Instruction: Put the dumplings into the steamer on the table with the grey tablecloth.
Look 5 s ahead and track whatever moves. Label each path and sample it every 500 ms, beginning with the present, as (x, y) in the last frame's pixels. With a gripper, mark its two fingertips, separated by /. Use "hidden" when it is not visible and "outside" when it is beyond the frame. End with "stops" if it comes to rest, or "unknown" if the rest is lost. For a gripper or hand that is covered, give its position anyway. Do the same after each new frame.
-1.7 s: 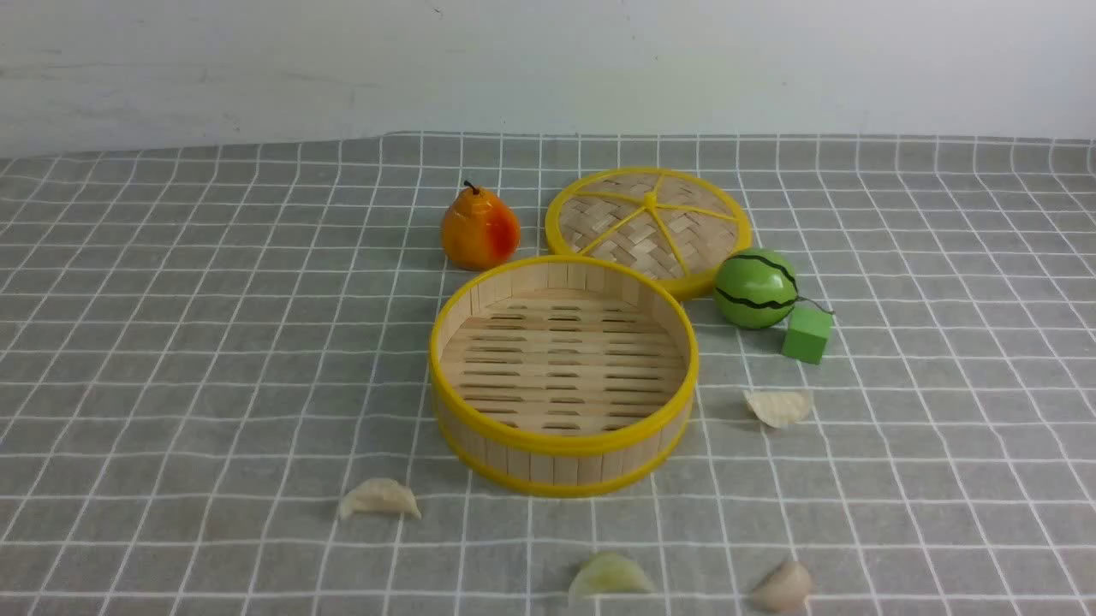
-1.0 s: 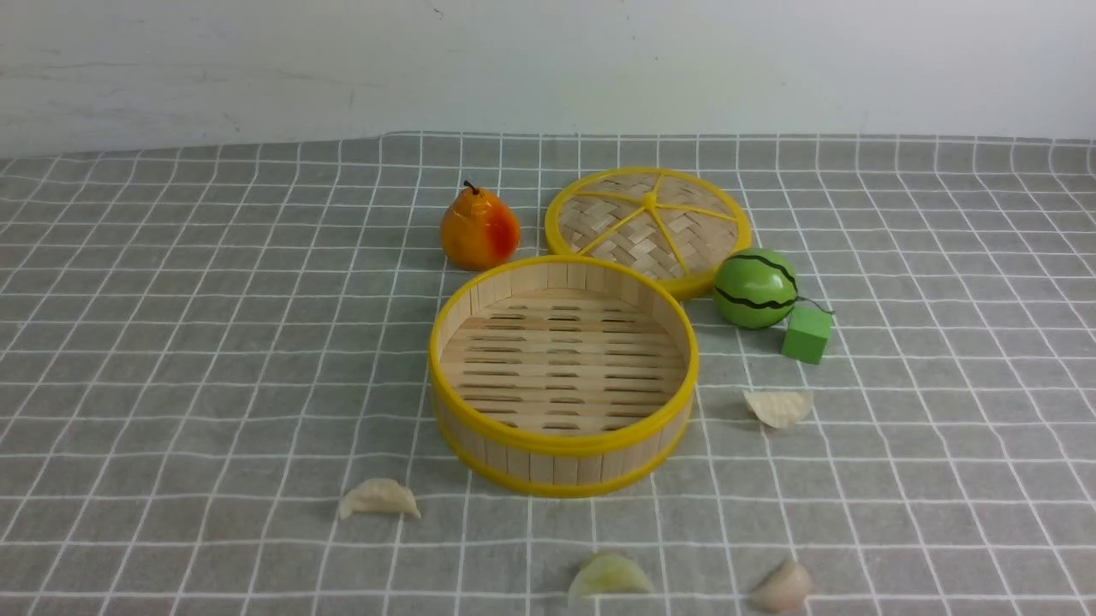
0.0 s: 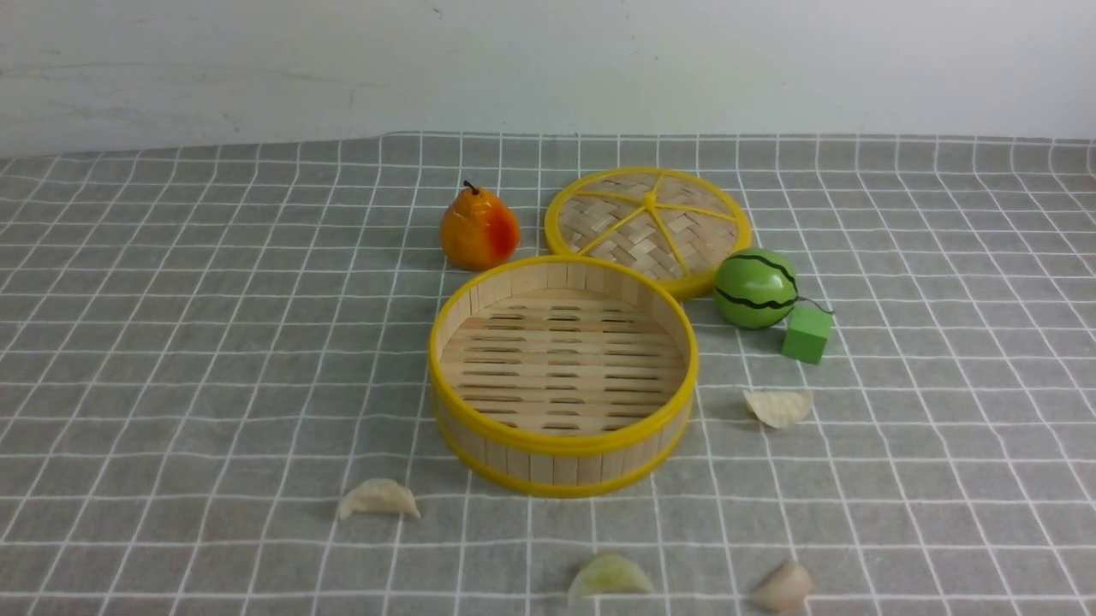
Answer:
white dumpling: (378, 498) (378, 498) (378, 498) (378, 498) (379, 499) (381, 504) (384, 508) (476, 377) (559, 315) (594, 337) (605, 337)
robot's left gripper: outside (53, 605)/(25, 572) (59, 546)/(70, 537) (64, 483)/(64, 483) (251, 495)/(338, 518) (337, 467)/(390, 508) (377, 477)/(410, 502) (391, 403)/(416, 413) (576, 300)/(602, 303) (577, 330)/(626, 335) (532, 218)/(600, 230)
robot's right gripper: outside outside outside (1007, 512)/(1007, 512) outside outside outside outside outside outside outside

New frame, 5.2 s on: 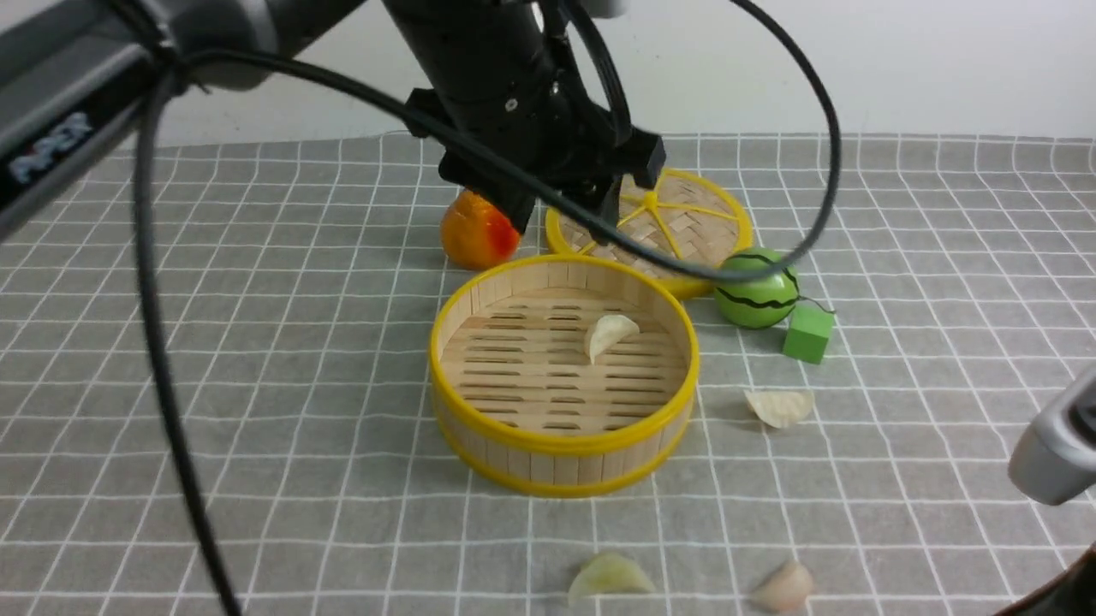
pale green dumpling: (610, 577) (610, 577) hidden hidden (538, 429) hidden hidden (493, 342) stops
robot's left gripper: (532, 220)/(606, 240) (586, 546)/(635, 614) (583, 529)/(628, 581) (615, 588)/(634, 608) (556, 335)/(582, 344) (475, 340)/(497, 342) (474, 324)/(531, 328) (445, 140)/(487, 142) (339, 294)/(339, 294) (189, 517)/(189, 517) (175, 535)/(175, 535)
robot's right gripper: outside outside outside outside outside (939, 610)/(953, 595) (933, 563)/(947, 552) (892, 468)/(892, 467) (795, 587)/(789, 545) (799, 599)/(782, 546) outside/(770, 573)

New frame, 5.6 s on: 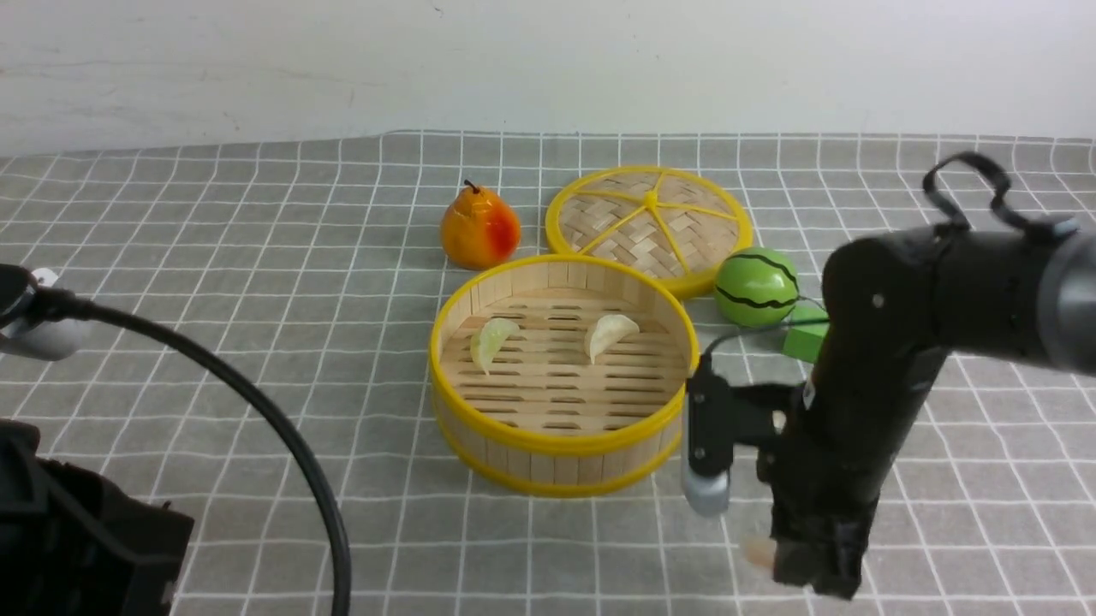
pinkish dumpling: (772, 556) hidden hidden hidden (526, 394) stops
robot's left gripper: (172, 542)/(172, 542) (174, 545)/(174, 545) (174, 546)/(174, 546) (171, 554)/(171, 554) (169, 556)/(170, 556) (182, 534)/(185, 535) (166, 527)/(170, 528) (164, 526)/(170, 528) (164, 526)/(170, 528) (160, 525)/(169, 528) (154, 522)/(165, 525)
robot's right gripper: (789, 584)/(785, 555) (632, 334)/(654, 321) (524, 393)/(543, 379) (538, 398)/(587, 363) (752, 339)/(784, 299) (772, 431)/(784, 388) (777, 430)/(784, 400) (796, 384)/(796, 384) (798, 394)/(804, 382) (755, 446)/(784, 397) (772, 412)/(787, 390)

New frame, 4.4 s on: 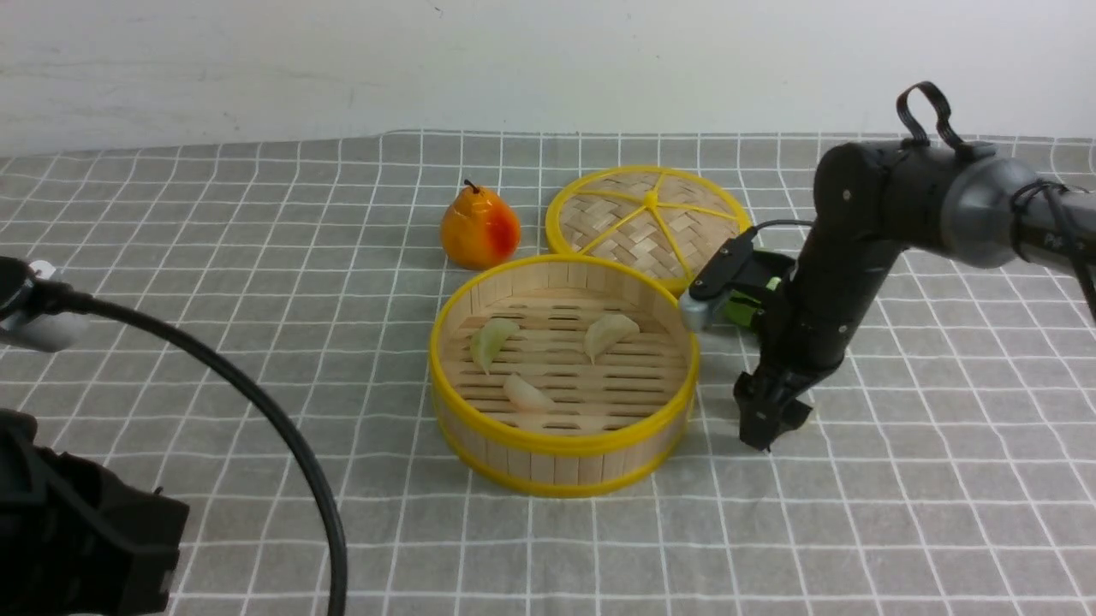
white dumpling: (774, 414) hidden (692, 293) hidden hidden (586, 402) stops
robot's left gripper: (162, 526)/(171, 529) (155, 522)/(164, 525) (153, 522)/(166, 526) (149, 529)/(164, 534) (90, 548)/(108, 553) outside outside stops
robot's right gripper: (754, 439)/(785, 386) (774, 431)/(788, 408) (621, 321)/(641, 301) (584, 419)/(602, 389) (597, 334)/(633, 299) (751, 375)/(751, 374) (857, 279)/(859, 277) (949, 303)/(952, 299) (934, 366)/(935, 365) outside outside

